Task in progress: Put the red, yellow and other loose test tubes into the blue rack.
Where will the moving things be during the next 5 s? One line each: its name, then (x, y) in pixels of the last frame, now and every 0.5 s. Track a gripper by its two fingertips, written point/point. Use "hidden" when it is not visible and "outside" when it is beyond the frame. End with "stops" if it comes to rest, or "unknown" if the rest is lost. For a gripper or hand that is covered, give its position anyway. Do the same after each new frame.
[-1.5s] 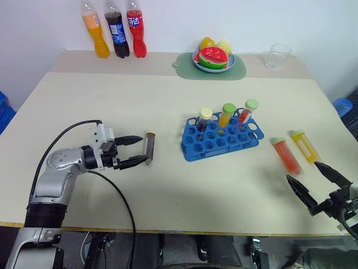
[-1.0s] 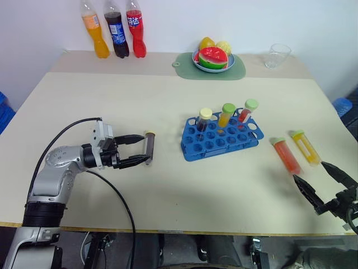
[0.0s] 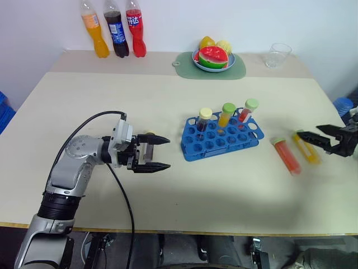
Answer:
red test tube with green cap: (286, 156) (285, 155) (285, 154) (284, 155) (284, 158) (273, 119) (259, 115) (251, 118) (251, 124) (251, 127) (253, 127)
yellow test tube with green cap: (307, 148) (306, 147) (304, 146) (304, 146) (304, 146) hidden (301, 145) stops
left gripper: (171, 141)/(171, 166) (171, 141)/(172, 166) (172, 141)/(173, 165) (173, 142)/(174, 166) (173, 142)/(176, 166) (175, 135)/(178, 159) (175, 133)/(178, 156) (173, 133)/(176, 156) (175, 134)/(179, 157) (177, 136)/(180, 159) (170, 142)/(175, 165)
right gripper: (296, 133)/(316, 127) (286, 140)/(300, 135) (275, 147)/(284, 144) (270, 152)/(277, 148) (273, 158)/(282, 150) (264, 115)/(279, 112) (251, 108)/(267, 107) (244, 112)/(258, 111) (269, 134)/(293, 123) (304, 133)/(327, 128) (293, 141)/(309, 135)

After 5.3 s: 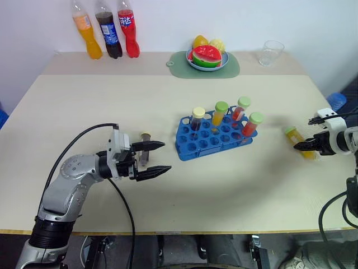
red test tube with green cap: (251, 127) (257, 129) (252, 127) (252, 127) (252, 127) (252, 127) (252, 127) (253, 128) (256, 129) stops
yellow test tube with green cap: (301, 143) (306, 142) (265, 132) (240, 125) (226, 121) (227, 127) (229, 132) (230, 133) (233, 134) stops
dark test tube with cream cap: (145, 148) (149, 148) (147, 148) (146, 148) (146, 148) (146, 148) (146, 148) (147, 148) (149, 148) (152, 147) (163, 134)
left gripper: (166, 144)/(172, 167) (173, 138)/(178, 161) (183, 134)/(186, 157) (180, 133)/(184, 155) (176, 134)/(181, 155) (175, 132)/(181, 154) (159, 123)/(170, 136) (148, 124)/(156, 129) (147, 133)/(157, 136) (147, 140)/(160, 141) (163, 127)/(169, 128)
right gripper: (293, 147)/(303, 141) (298, 146)/(309, 140) (255, 138)/(270, 133) (231, 129)/(246, 126) (218, 124)/(232, 121) (216, 129)/(236, 122) (234, 161)/(254, 141) (244, 175)/(256, 149) (242, 176)/(250, 148) stops

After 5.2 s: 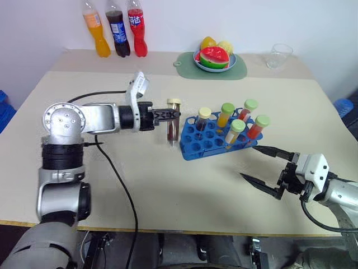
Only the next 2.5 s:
dark test tube with cream cap: (173, 122) (201, 118) (214, 127) (215, 134) (213, 136) (210, 138)
left gripper: (178, 112)/(181, 115) (205, 109)/(210, 117) (217, 118)/(223, 128) (205, 124)/(212, 136) (181, 125)/(189, 139) (157, 125)/(167, 142)
right gripper: (239, 173)/(252, 147) (249, 174)/(269, 155) (251, 177)/(276, 162) (254, 176)/(279, 162) (259, 174)/(283, 160) (263, 171)/(288, 159)

